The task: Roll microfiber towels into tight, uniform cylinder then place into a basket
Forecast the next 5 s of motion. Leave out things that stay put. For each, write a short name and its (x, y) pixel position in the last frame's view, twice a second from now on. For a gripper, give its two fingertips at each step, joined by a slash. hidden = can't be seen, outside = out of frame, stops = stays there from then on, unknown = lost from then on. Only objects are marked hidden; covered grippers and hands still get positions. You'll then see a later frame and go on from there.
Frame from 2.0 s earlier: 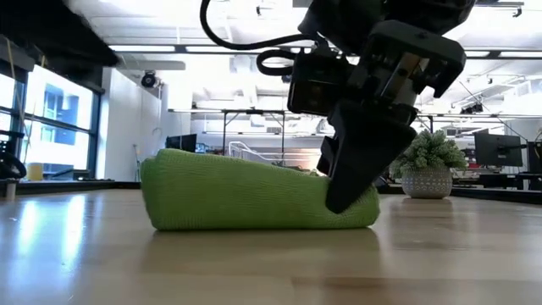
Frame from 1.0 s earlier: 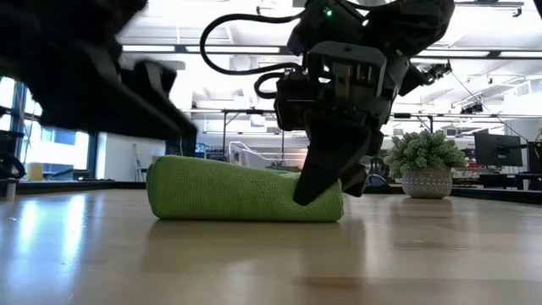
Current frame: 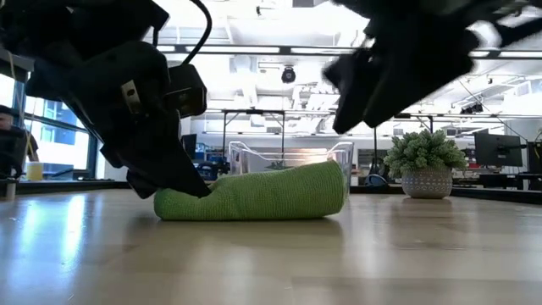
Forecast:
green rolled microfiber towel: (253, 194) (252, 196) (249, 197) (248, 195) (259, 189) (264, 192) (265, 197) (268, 199) (271, 200) (283, 188) (297, 168)
left gripper: (207, 195)/(198, 186) (210, 194)/(201, 186) (204, 182)/(193, 181) (203, 138)/(189, 143) (208, 128)/(189, 90) (223, 165)/(204, 125) (240, 210)/(224, 180) (247, 206)/(229, 183) (254, 201)/(235, 187) outside outside
right gripper: (369, 125)/(337, 132) (339, 182)/(314, 166) (314, 209)/(306, 189) (303, 209)/(307, 191) (320, 206)/(327, 191) (328, 183)/(338, 176) (333, 155)/(346, 158) (313, 183)/(320, 170) (293, 211)/(294, 182) (291, 201)/(292, 174) (298, 169)/(304, 154)

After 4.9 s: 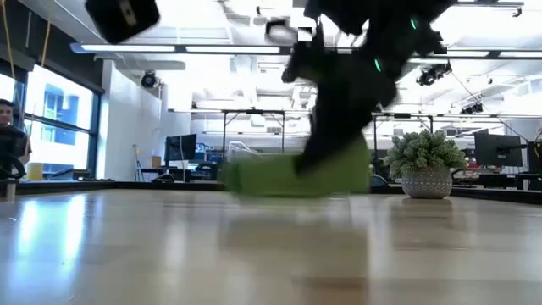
green rolled microfiber towel: (296, 172) (297, 155) (294, 151) (288, 166) stops
left gripper: outside outside outside outside outside outside outside outside outside (147, 19)/(156, 41) (149, 50)/(159, 69)
right gripper: (298, 172)/(304, 156) (297, 155)/(305, 144) (293, 152)/(302, 145) (290, 163)/(299, 157) (304, 138)/(311, 134) (337, 79)/(342, 69) (379, 67)/(389, 47) (398, 84)/(411, 65) (407, 120)/(415, 106) (413, 144)/(418, 134) (413, 146)/(418, 138)

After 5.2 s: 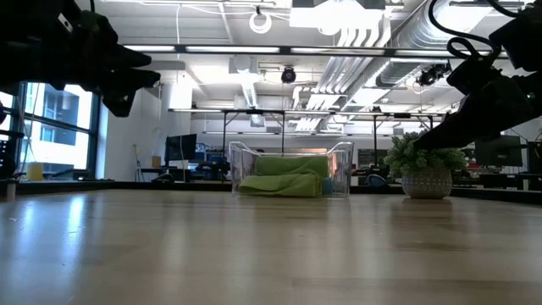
left gripper: (151, 60)/(160, 77) (149, 53)/(158, 70) (142, 34)/(150, 50) (135, 14)/(142, 30) (137, 17)/(141, 32) stops
right gripper: (413, 146)/(418, 138) (411, 108)/(418, 94) (417, 105)/(428, 90) (423, 102)/(438, 86) (442, 103)/(449, 88) (451, 103)/(453, 90) stops

